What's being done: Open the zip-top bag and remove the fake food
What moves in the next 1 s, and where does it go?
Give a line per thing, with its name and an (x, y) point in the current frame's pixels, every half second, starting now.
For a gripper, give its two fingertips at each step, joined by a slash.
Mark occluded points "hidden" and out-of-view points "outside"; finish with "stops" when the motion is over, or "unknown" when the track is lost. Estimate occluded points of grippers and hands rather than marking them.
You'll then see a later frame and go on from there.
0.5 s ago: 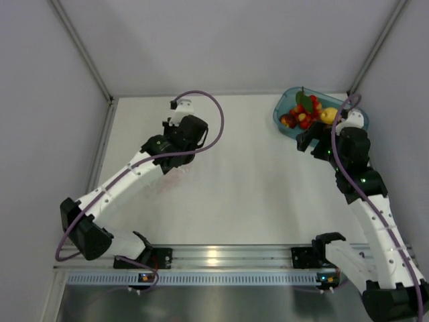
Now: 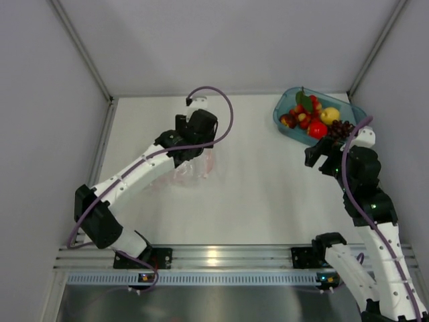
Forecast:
robot's left gripper: (185, 136)/(204, 137) (147, 138)/(175, 134) (118, 170)/(145, 166)
robot's right gripper: (307, 149)/(333, 156) (313, 151)/(341, 155) (320, 162)/(350, 164)

